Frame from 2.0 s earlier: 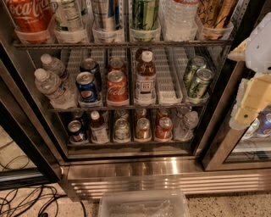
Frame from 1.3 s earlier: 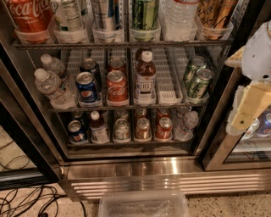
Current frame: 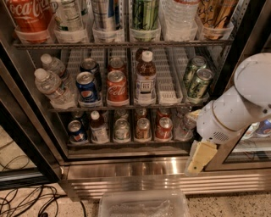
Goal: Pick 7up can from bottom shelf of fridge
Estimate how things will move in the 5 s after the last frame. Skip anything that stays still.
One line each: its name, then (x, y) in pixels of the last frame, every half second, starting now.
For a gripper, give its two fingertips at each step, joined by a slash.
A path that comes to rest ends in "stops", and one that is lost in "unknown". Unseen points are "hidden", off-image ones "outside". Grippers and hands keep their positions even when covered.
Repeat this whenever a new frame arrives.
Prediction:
robot gripper: (189, 174)/(187, 115) (179, 181)/(181, 125) (169, 187)/(176, 134) (155, 191)/(167, 143) (146, 192)/(161, 146) (141, 192)/(157, 146) (138, 192)/(156, 147) (127, 186)/(151, 146) (118, 177)/(148, 142) (108, 176)/(142, 143) (100, 176)/(137, 146)

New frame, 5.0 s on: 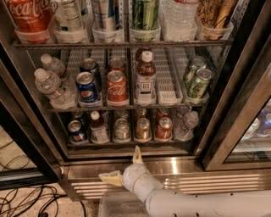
robot gripper: (100, 176)/(137, 146) (103, 167)/(144, 142) (104, 164)/(146, 140) (103, 158)/(143, 137) (105, 150)/(139, 133) (107, 146)/(138, 132) (108, 143)/(137, 131) (109, 139)/(134, 129) (109, 136)/(133, 127) (110, 134)/(133, 126) (110, 131)/(133, 125)

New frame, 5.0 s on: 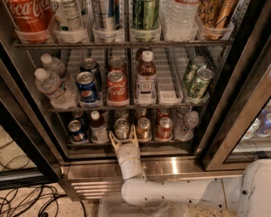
7up can: (122, 130) (122, 129) (120, 129) (120, 129) (120, 129) (121, 128) (122, 132) (129, 139) (140, 139) (147, 134) (148, 133)
7up can: (122, 117) (122, 117) (122, 117) (121, 118) (121, 119) (121, 120) (121, 125) (121, 129) stops
robot gripper: (110, 131)/(133, 125) (111, 130)/(131, 125) (111, 130)/(129, 125) (111, 130)/(129, 124) (111, 129)/(130, 124) (111, 129)/(130, 124) (111, 133)/(131, 127) (117, 142)/(137, 134) (129, 142)/(147, 133) (136, 137)/(153, 128) (138, 136)/(153, 125)

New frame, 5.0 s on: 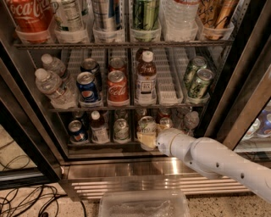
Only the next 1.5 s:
7up can: (148, 133) (146, 135) (141, 141) (136, 152)
robot gripper: (138, 136)/(153, 125) (135, 139)/(151, 127) (130, 144)/(146, 131) (125, 156)/(139, 142)

